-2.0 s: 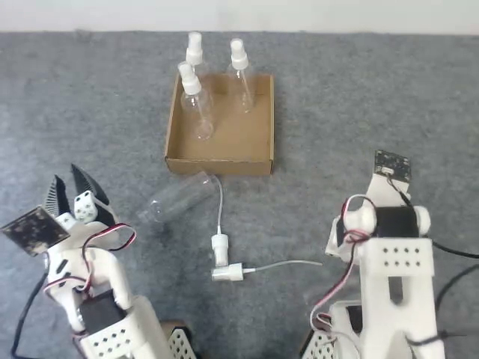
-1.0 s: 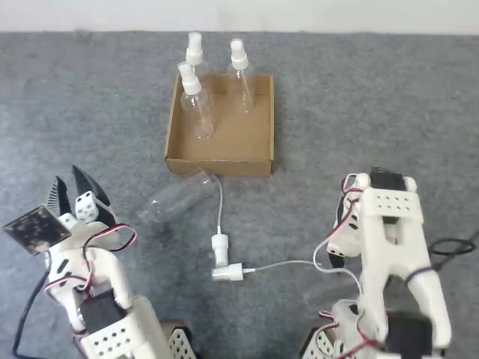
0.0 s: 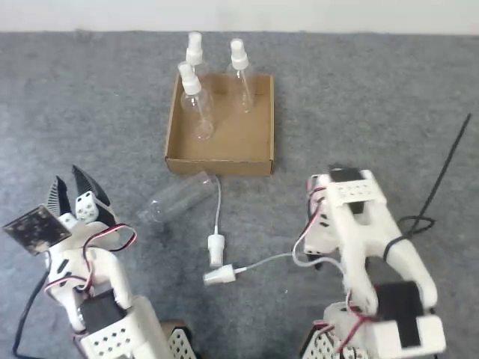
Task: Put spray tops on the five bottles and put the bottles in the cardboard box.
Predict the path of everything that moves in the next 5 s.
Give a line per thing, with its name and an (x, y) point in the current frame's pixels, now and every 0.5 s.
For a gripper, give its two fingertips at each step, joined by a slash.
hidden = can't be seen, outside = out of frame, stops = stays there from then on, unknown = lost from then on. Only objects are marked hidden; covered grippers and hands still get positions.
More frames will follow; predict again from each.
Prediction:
clear plastic bottle: (326, 298) (320, 302) (320, 302) hidden hidden hidden hidden hidden hidden (301, 221) (301, 208)
right gripper: (318, 269)/(352, 266) (309, 275)/(341, 262) (313, 290)/(337, 268) (314, 303)/(328, 276) (309, 313)/(315, 284) (306, 317)/(307, 290) (308, 308)/(311, 284) (308, 269)/(323, 248) (299, 237)/(321, 226) (290, 205)/(318, 203) (294, 183)/(321, 193)

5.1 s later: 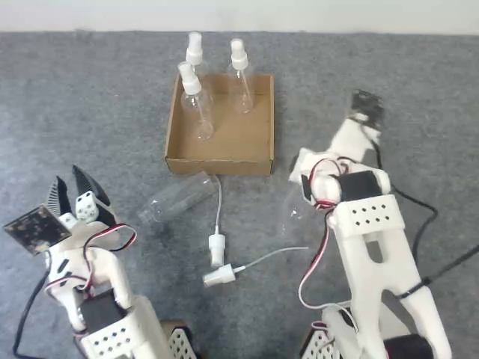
clear plastic bottle: (301, 205) (315, 196) (325, 199) (335, 203) (337, 204) (336, 206) (336, 206) hidden hidden hidden hidden
right gripper: (295, 179)/(322, 191) (320, 174)/(341, 193) (331, 180)/(351, 199) (341, 186)/(362, 206) (341, 198)/(360, 203) (339, 211)/(355, 197) (337, 220)/(349, 194) (335, 222)/(341, 196) (334, 223)/(337, 197) (331, 221)/(343, 196) (325, 215)/(346, 194)

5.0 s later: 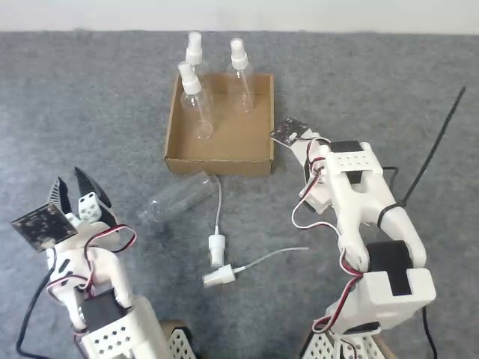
clear plastic bottle: hidden hidden hidden hidden hidden hidden hidden (335, 191) (343, 191) (348, 192) (355, 193)
left gripper: (59, 177)/(76, 166) (59, 177)/(76, 166) (59, 177)/(76, 166) (59, 177)/(76, 166) (59, 177)/(76, 166) (59, 177)/(76, 166) (59, 177)/(76, 166) (59, 177)/(76, 166) (60, 177)/(77, 167) (86, 176)/(102, 171) (131, 179)/(146, 185)
right gripper: (325, 215)/(346, 194) (322, 221)/(338, 196) (329, 220)/(343, 194) (326, 221)/(346, 194) (320, 219)/(350, 193) (312, 209)/(350, 191) (311, 194)/(351, 186) (314, 182)/(355, 181) (323, 180)/(364, 182) (328, 181)/(369, 184) (334, 181)/(374, 186)

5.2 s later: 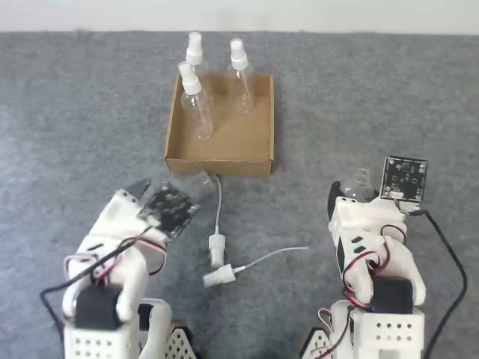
clear plastic bottle: (357, 193) (363, 194) (368, 195) (372, 195) (372, 195) (375, 195) stops
white spray top with tube: (217, 228) (217, 228) (217, 228) (217, 228) (222, 228) (231, 230) (236, 231) (239, 225) (238, 226) (232, 228) (230, 223)
left gripper: (150, 179)/(164, 191) (158, 203)/(165, 222) (172, 222)/(173, 246) (194, 232)/(189, 258) (212, 233)/(206, 255) (230, 234)/(223, 250) (244, 233)/(239, 246) (248, 223)/(246, 239) (247, 222)/(248, 239) (243, 221)/(245, 239) (238, 213)/(245, 232)
right gripper: (336, 181)/(376, 186) (343, 182)/(383, 188) (349, 182)/(388, 190) (353, 182)/(391, 191) (353, 182)/(391, 191) (357, 182)/(395, 191) stops

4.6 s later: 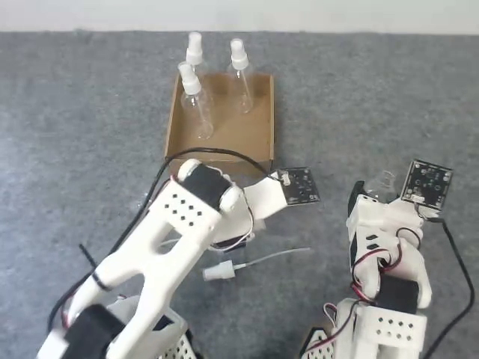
clear plastic bottle: (379, 194) (376, 197) (363, 196) (350, 194) (339, 190) (324, 187) (297, 194) (283, 200) (281, 199) (275, 202) (272, 203)
white spray top with tube: (231, 228) (230, 222) hidden hidden hidden (214, 178) (212, 168) (215, 152) (233, 141) (241, 143) (261, 152)
left gripper: (242, 220)/(245, 238) (237, 212)/(245, 230) (233, 200)/(246, 218) (229, 189)/(248, 205) (222, 171)/(244, 187) (214, 155)/(240, 171) (204, 147)/(238, 162) (198, 131)/(239, 142) (216, 124)/(254, 131) (226, 125)/(263, 134) (248, 135)/(282, 147)
right gripper: (361, 181)/(399, 191) (359, 184)/(397, 193) (345, 184)/(384, 190) (331, 184)/(370, 188) (318, 177)/(358, 180) (302, 174)/(341, 174) (275, 183)/(308, 177) (261, 192)/(290, 181) (259, 190)/(286, 177) (251, 195)/(278, 179) (247, 198)/(274, 179)

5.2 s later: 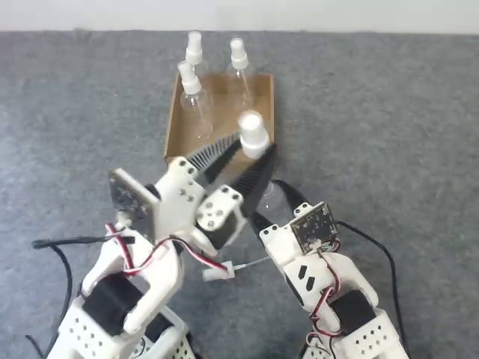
clear plastic bottle: (272, 203) (272, 203) (272, 203) (278, 203) (279, 203) (279, 203) (280, 204) (282, 204) (284, 205) (289, 205) (288, 205)
white spray top with tube: (257, 147) (249, 141) (270, 159) (272, 172) (272, 180) (272, 187) (272, 187) (274, 188) (275, 190) (281, 190) (281, 189)
left gripper: (242, 132)/(275, 143) (233, 124)/(268, 132) (257, 143)/(288, 153) (261, 154)/(289, 165) (258, 155)/(288, 168) (253, 152)/(282, 165) (254, 151)/(272, 159) (261, 155)/(272, 161) (264, 158)/(278, 167) (255, 158)/(288, 178) (226, 143)/(262, 156)
right gripper: (247, 198)/(273, 179) (247, 198)/(273, 179) (248, 198)/(275, 179) (254, 195)/(281, 177) (254, 195)/(281, 177) (254, 195)/(281, 177) (255, 195)/(282, 177) (256, 196)/(281, 177) (258, 196)/(281, 176) (262, 192)/(286, 175) (263, 191)/(287, 176)

